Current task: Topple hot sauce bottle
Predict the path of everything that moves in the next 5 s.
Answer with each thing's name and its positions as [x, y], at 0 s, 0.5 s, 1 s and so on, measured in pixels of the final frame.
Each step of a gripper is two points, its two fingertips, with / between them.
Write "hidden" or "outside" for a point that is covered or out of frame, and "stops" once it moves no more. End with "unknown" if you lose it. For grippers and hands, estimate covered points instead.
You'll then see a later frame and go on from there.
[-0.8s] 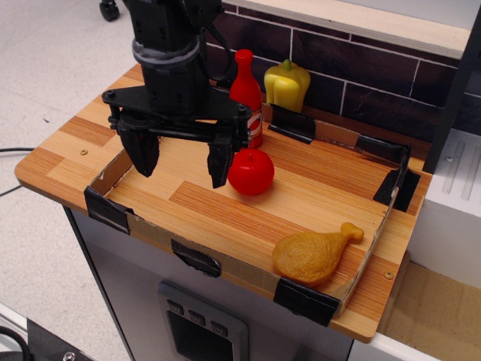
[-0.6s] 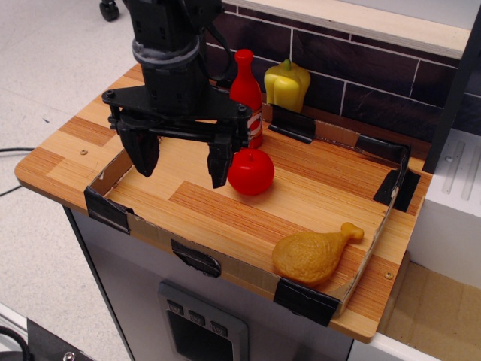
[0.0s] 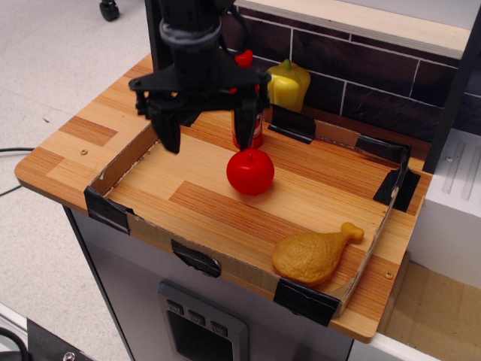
red hot sauce bottle: [247, 104] [247, 104] [247, 104] [247, 104] [247, 107] [247, 108] [249, 108] [275, 122] [316, 144] stops
black robot gripper: [174, 153]/[244, 148] [186, 103]/[249, 85] [207, 78]/[258, 55] [212, 71]/[249, 50] [225, 79]/[245, 57] [235, 84]/[249, 62] [241, 87]/[256, 65] [264, 103]/[277, 80] [298, 126]/[307, 101] [297, 133]/[308, 106] [298, 133]/[309, 106]

